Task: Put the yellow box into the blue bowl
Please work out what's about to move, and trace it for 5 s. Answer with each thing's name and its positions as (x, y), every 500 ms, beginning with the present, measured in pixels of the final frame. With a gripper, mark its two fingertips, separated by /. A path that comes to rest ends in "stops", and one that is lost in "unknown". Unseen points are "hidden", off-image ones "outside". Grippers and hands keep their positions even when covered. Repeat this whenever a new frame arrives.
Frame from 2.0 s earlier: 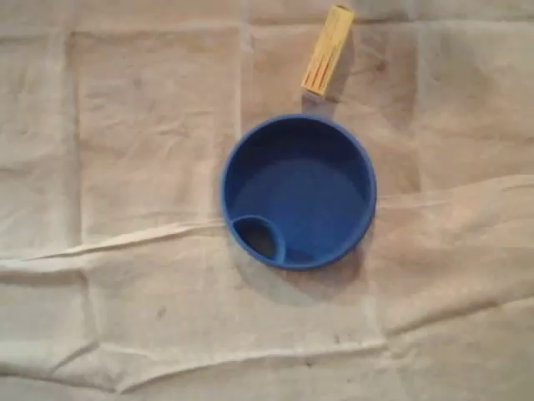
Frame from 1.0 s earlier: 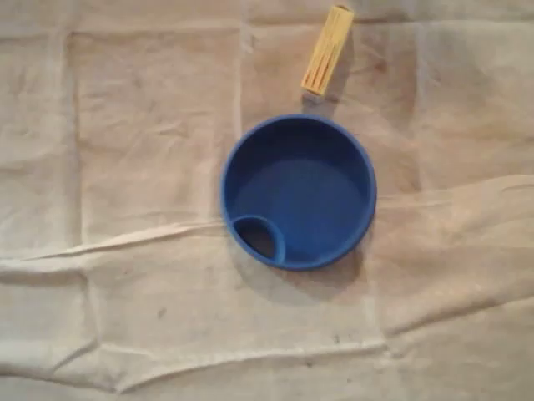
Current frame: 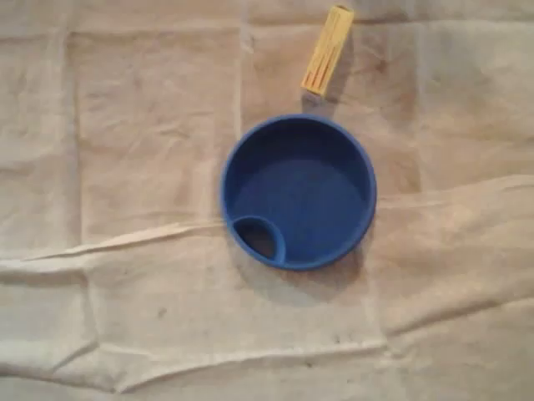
black robot gripper: outside outside outside outside outside (324, 4)/(368, 26) (315, 5)/(360, 27) (307, 7)/(351, 29) (304, 18)/(354, 34) (314, 27)/(365, 42) (314, 27)/(365, 42)

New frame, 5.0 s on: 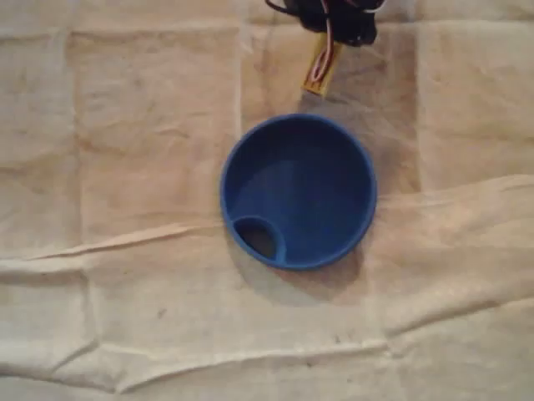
yellow Doliprane box: (326, 53) (318, 53) (318, 47) (319, 42) (305, 61) (306, 148) (304, 178) (305, 175) stops
black robot gripper: (314, 27)/(365, 42) (307, 32)/(339, 47) (309, 26)/(339, 40) (312, 20)/(340, 34) (305, 37)/(333, 50) (317, 115)/(336, 135) (317, 154)/(329, 181) (316, 156)/(329, 191) (314, 158)/(329, 200) (305, 124)/(316, 151) (297, 90)/(304, 100)

